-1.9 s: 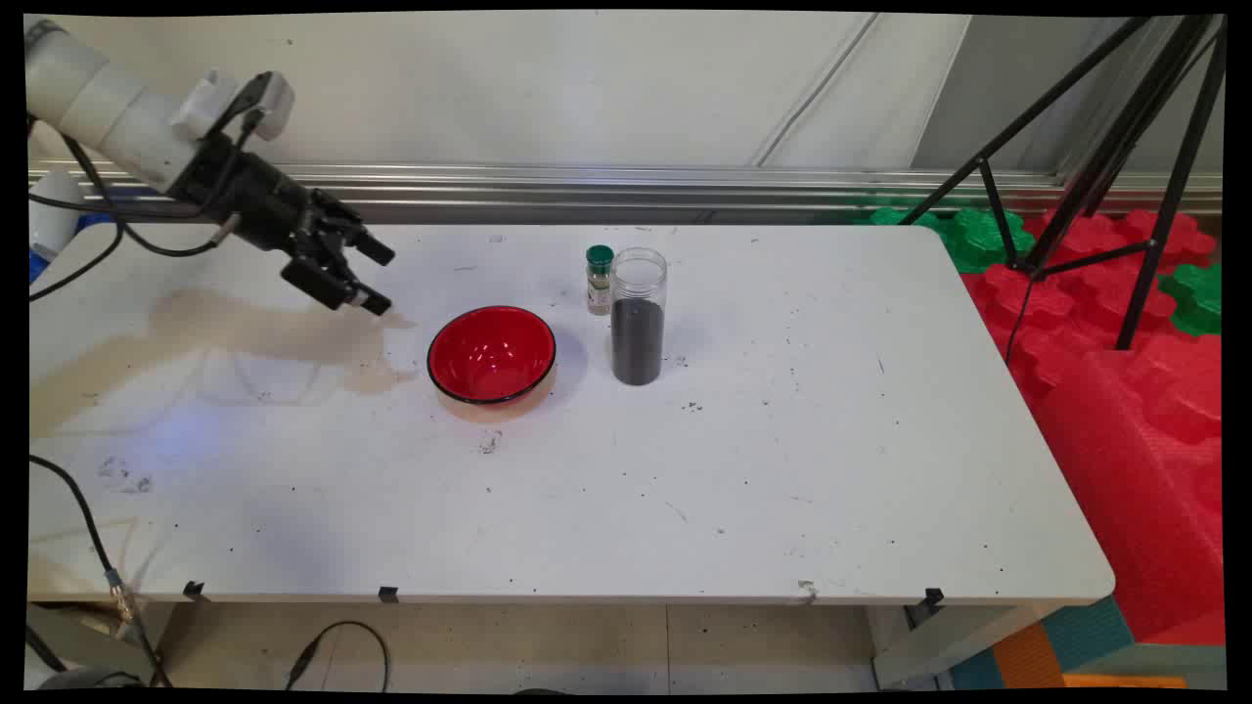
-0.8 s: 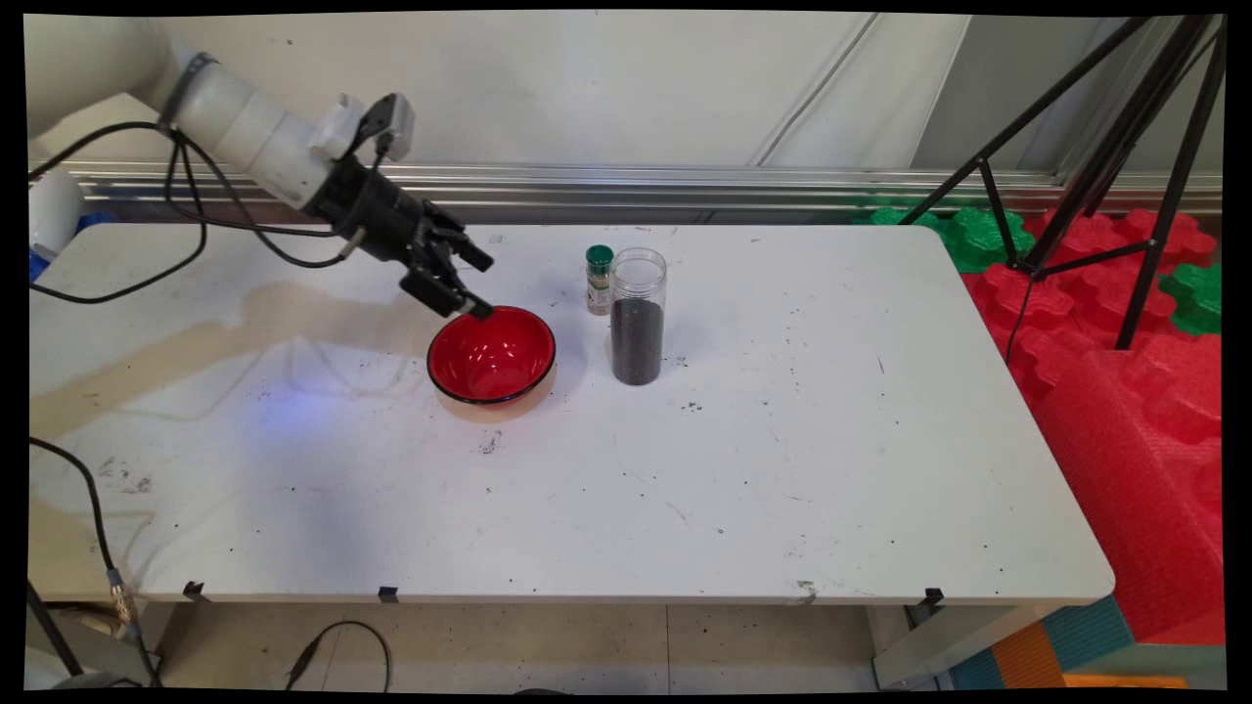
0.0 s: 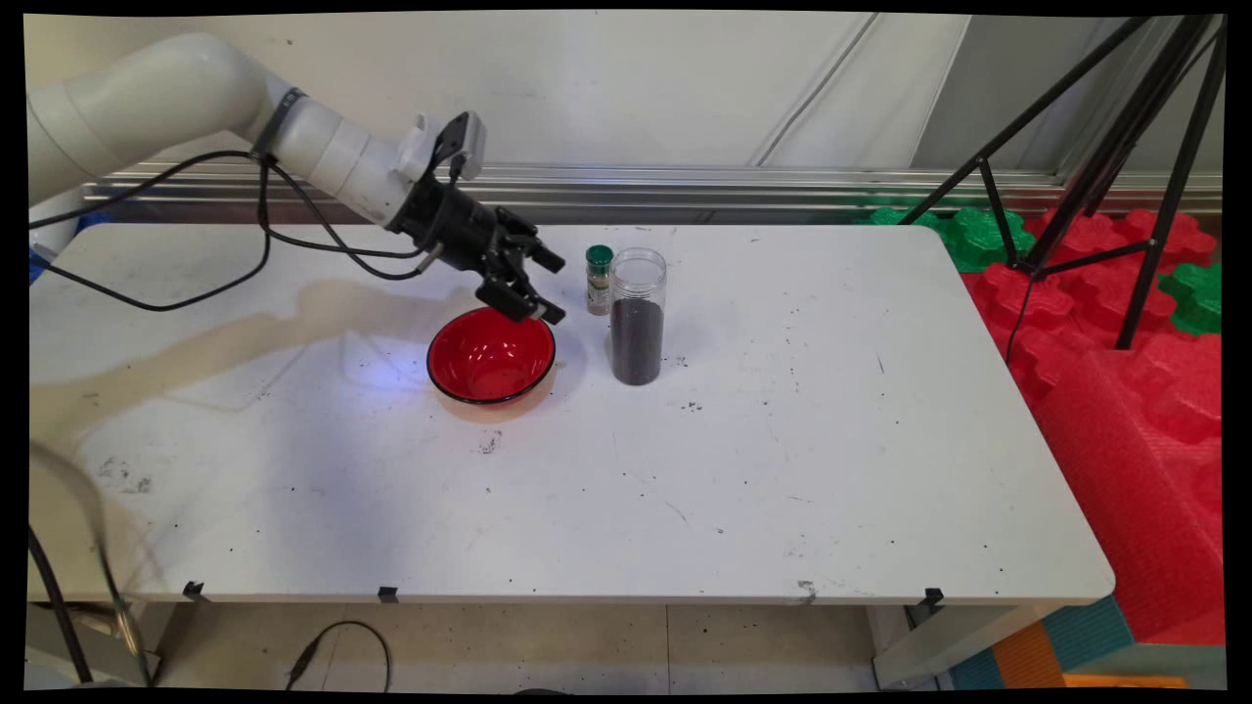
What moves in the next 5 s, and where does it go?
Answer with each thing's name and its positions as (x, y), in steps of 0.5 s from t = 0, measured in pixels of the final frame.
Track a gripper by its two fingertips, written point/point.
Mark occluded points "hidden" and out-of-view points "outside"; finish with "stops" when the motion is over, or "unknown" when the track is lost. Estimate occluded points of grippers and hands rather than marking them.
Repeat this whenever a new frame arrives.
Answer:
clear jar of dark grains: (638, 317) (638, 317) (638, 317) (638, 317) (638, 317) (638, 317) (639, 317) (639, 313) (638, 304) (636, 285) (620, 260)
black two-finger gripper: (560, 319)/(561, 268) (587, 324)/(589, 268) (608, 329)/(606, 270) (625, 327)/(630, 272) (633, 329)/(638, 274) (640, 332)/(644, 276) (647, 326)/(649, 280) (651, 317)/(651, 280) (651, 308)/(651, 271) (649, 289)/(647, 253) (634, 264)/(631, 225)

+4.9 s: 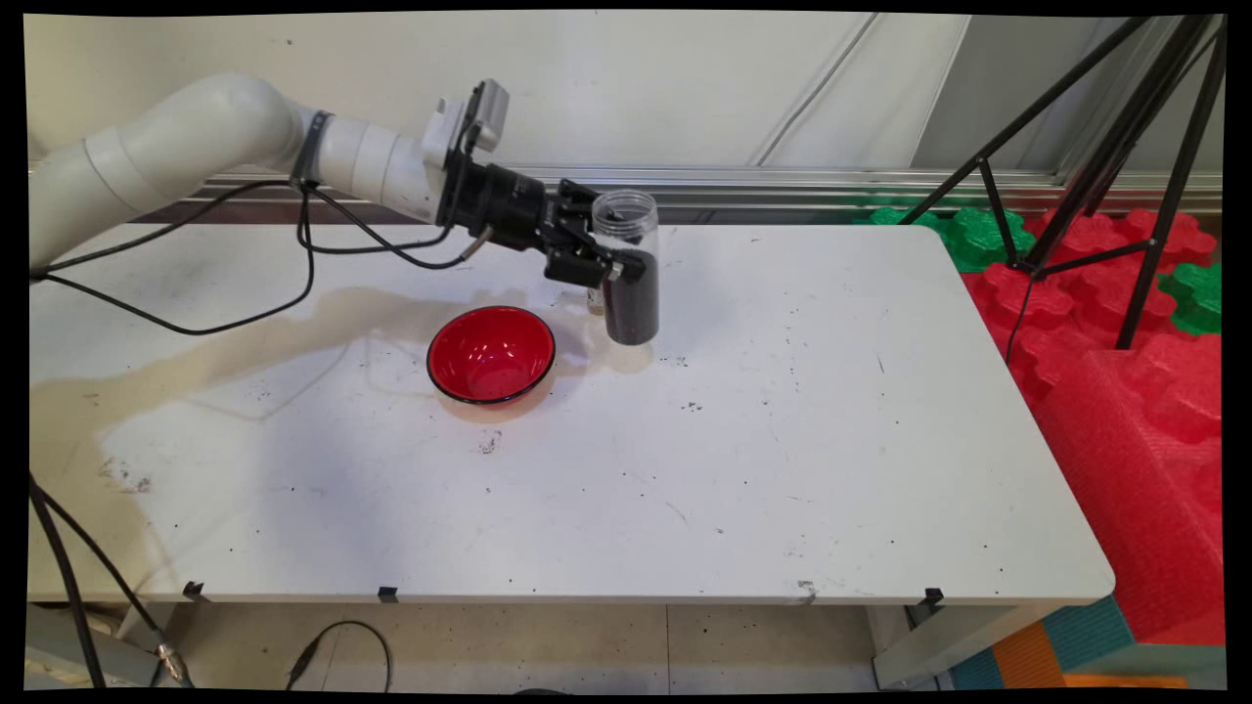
clear jar of dark grains: (628, 268) (599, 237) (556, 217) (512, 199) (478, 198) (464, 203) (454, 210) (454, 216) (457, 220) stops
black two-finger gripper: (642, 272)/(640, 233) (612, 243)/(609, 203) (570, 222)/(565, 185) (527, 203)/(520, 167) (492, 201)/(487, 166) (478, 208)/(475, 173) (469, 216)/(467, 181) (469, 224)/(468, 187) (470, 231)/(471, 191) (473, 240)/(475, 197) (473, 249)/(479, 204)

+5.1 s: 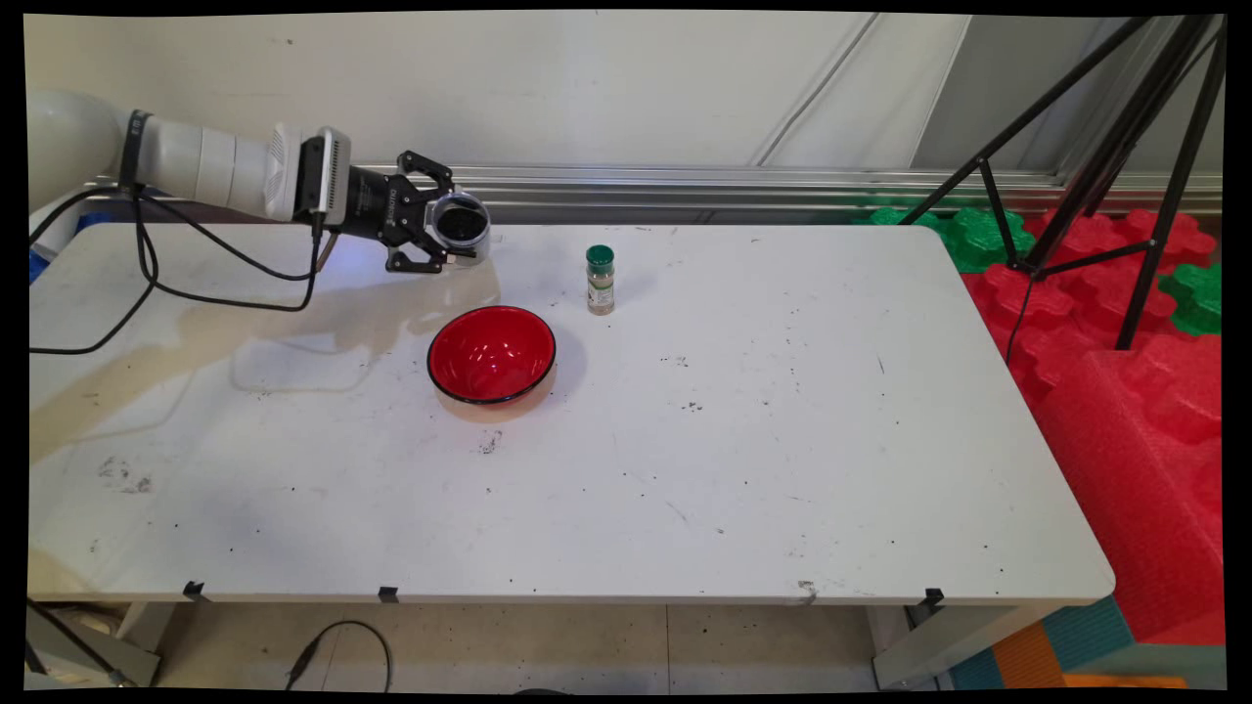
clear jar of dark grains: (460, 227) (462, 235) (464, 241) (465, 243) (466, 245) (469, 246) (475, 246) (482, 246) stops
black two-finger gripper: (473, 250)/(479, 205) (475, 263)/(483, 216) (475, 272)/(487, 225) (475, 274)/(488, 229) (476, 276)/(489, 234) (479, 276)/(490, 237) (485, 275)/(494, 242) (492, 271)/(499, 247) (497, 269)/(502, 251) (501, 268)/(504, 257) (503, 268)/(505, 261)

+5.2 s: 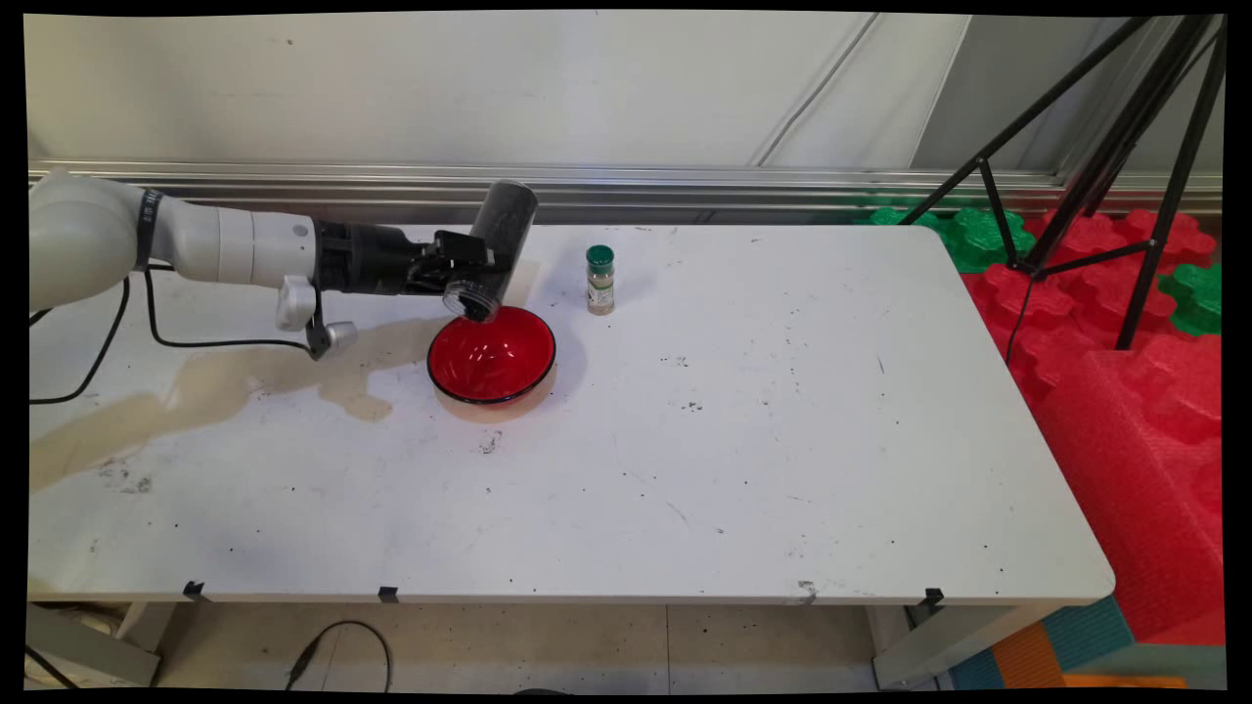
black two-finger gripper: (503, 268)/(505, 262) (505, 270)/(505, 264) (505, 272)/(503, 268) (504, 274)/(503, 270) (503, 276)/(503, 272) (503, 280)/(501, 274) (503, 282)/(501, 276) (505, 282)/(501, 278) (504, 286)/(500, 279) (497, 293)/(498, 277) (490, 300)/(495, 275)

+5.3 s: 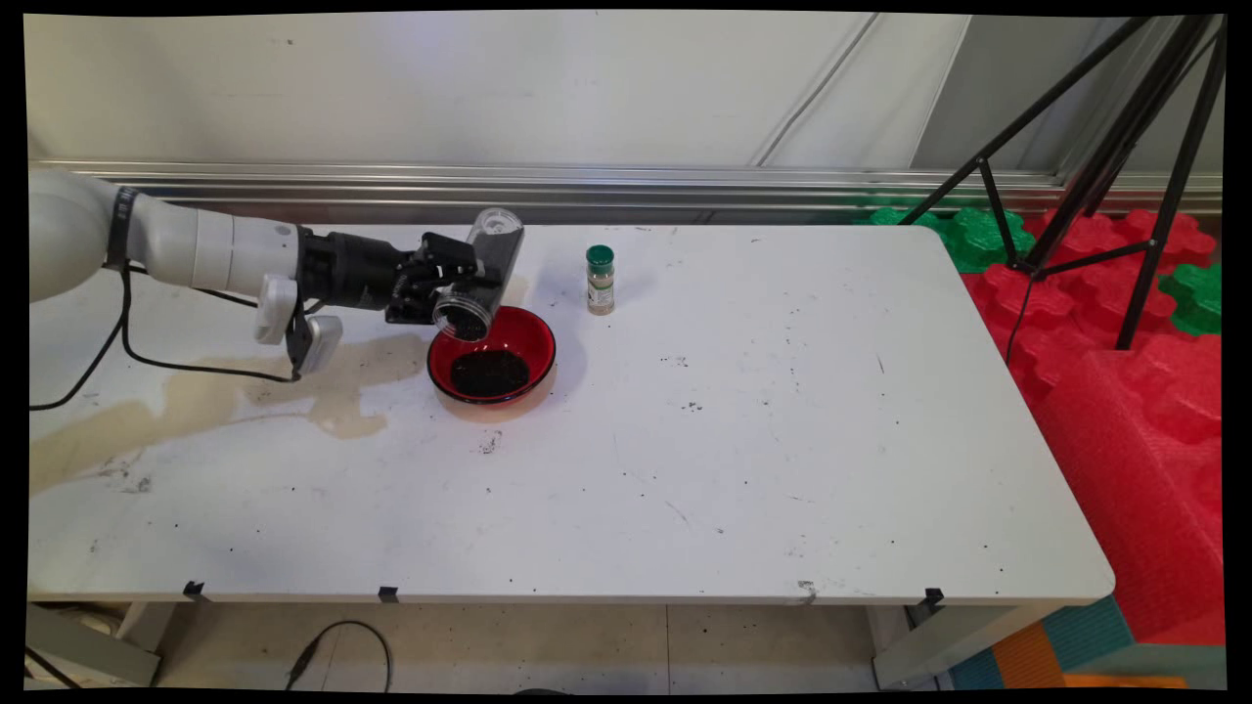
clear jar of dark grains: (479, 274) (476, 268) (469, 254) (466, 234) (485, 205) (534, 183) (589, 168) (622, 188) (651, 210) (650, 248) (648, 286)
black two-finger gripper: (485, 305)/(493, 274) (478, 305)/(495, 263) (472, 293)/(491, 244) (475, 271)/(497, 211) (501, 244)/(520, 176) (548, 217)/(563, 149) (606, 192)/(610, 133) (642, 206)/(641, 152) (673, 224)/(667, 173) (671, 261)/(666, 212) (670, 298)/(664, 252)

